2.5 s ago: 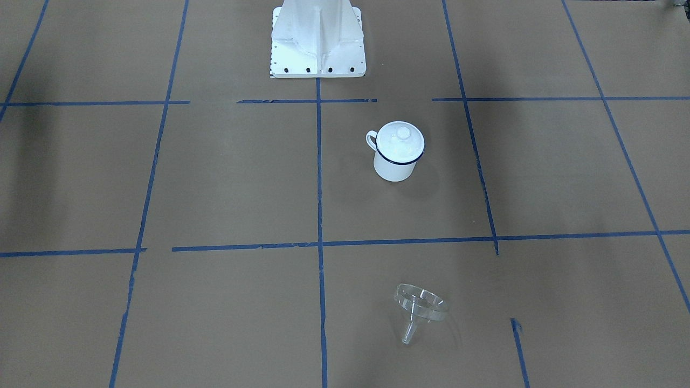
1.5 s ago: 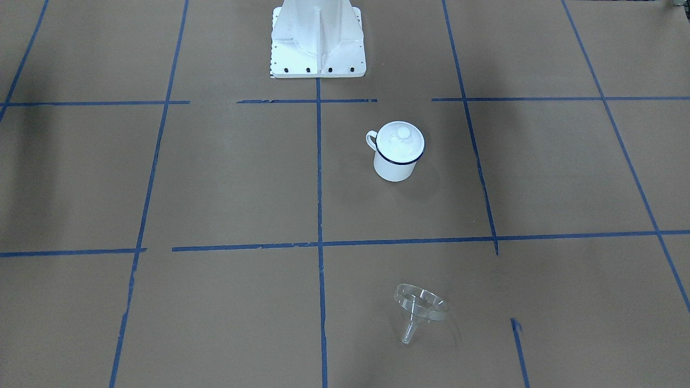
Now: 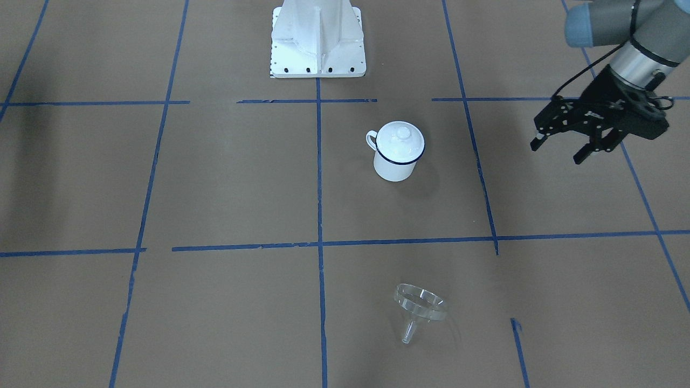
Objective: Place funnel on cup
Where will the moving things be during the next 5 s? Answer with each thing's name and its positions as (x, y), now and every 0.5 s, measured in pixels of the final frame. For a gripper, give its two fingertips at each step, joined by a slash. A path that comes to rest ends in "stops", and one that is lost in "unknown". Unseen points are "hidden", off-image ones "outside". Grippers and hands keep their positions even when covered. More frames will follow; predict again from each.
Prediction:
white round lid: (400, 140) (400, 140) (400, 140) (400, 140) (400, 140) (401, 139) (404, 135) (407, 131) (421, 130) (442, 130) (459, 131)
robot's left gripper: (578, 163)/(537, 150) (490, 149)/(450, 144) (441, 136)/(402, 137) (425, 133)/(392, 135) (421, 134)/(390, 136) (420, 135)/(389, 137) (414, 137)/(393, 138) (411, 133)/(396, 133) (460, 107)/(443, 105) (497, 114)/(482, 110) (470, 128)/(457, 126)

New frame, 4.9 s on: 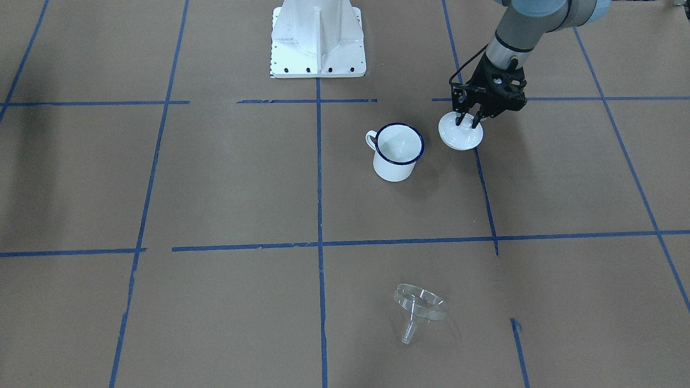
robot's left gripper: (473, 127)/(460, 125) (463, 130)/(450, 128) (463, 131)/(450, 129) (464, 134)/(451, 132) (471, 134)/(445, 130) (476, 141)/(440, 139) (443, 179)/(418, 188) (426, 253)/(418, 271) (421, 285)/(421, 306) (422, 297)/(424, 315) (421, 309)/(421, 315)

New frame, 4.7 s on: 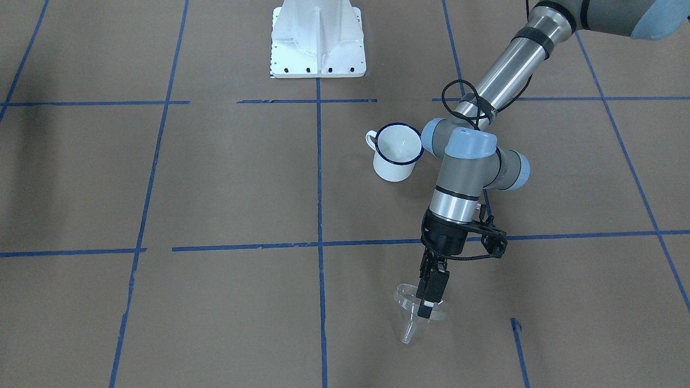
clear funnel: (419, 307) (418, 308) (409, 309) (391, 276) (387, 209) (410, 141) (408, 127) (406, 117) (403, 126) (401, 136) (400, 139)
robot's left gripper: (422, 300)/(423, 317) (420, 311)/(420, 315) (420, 317)/(420, 318) (395, 290)/(395, 291) (376, 203)/(375, 203) (391, 144)/(390, 145) (396, 125)/(394, 126) (384, 129)/(383, 130) (379, 148)/(378, 149) stops

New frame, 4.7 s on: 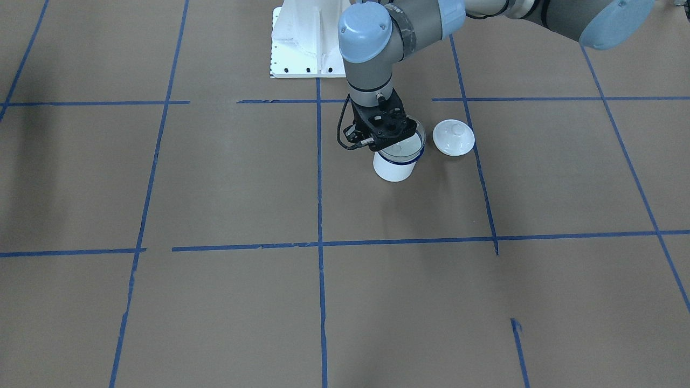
robot's left gripper: (379, 148)/(378, 148) (387, 144)/(369, 151) (430, 142)/(390, 148) (550, 170)/(504, 162) outside/(677, 155) outside outside outside outside stops

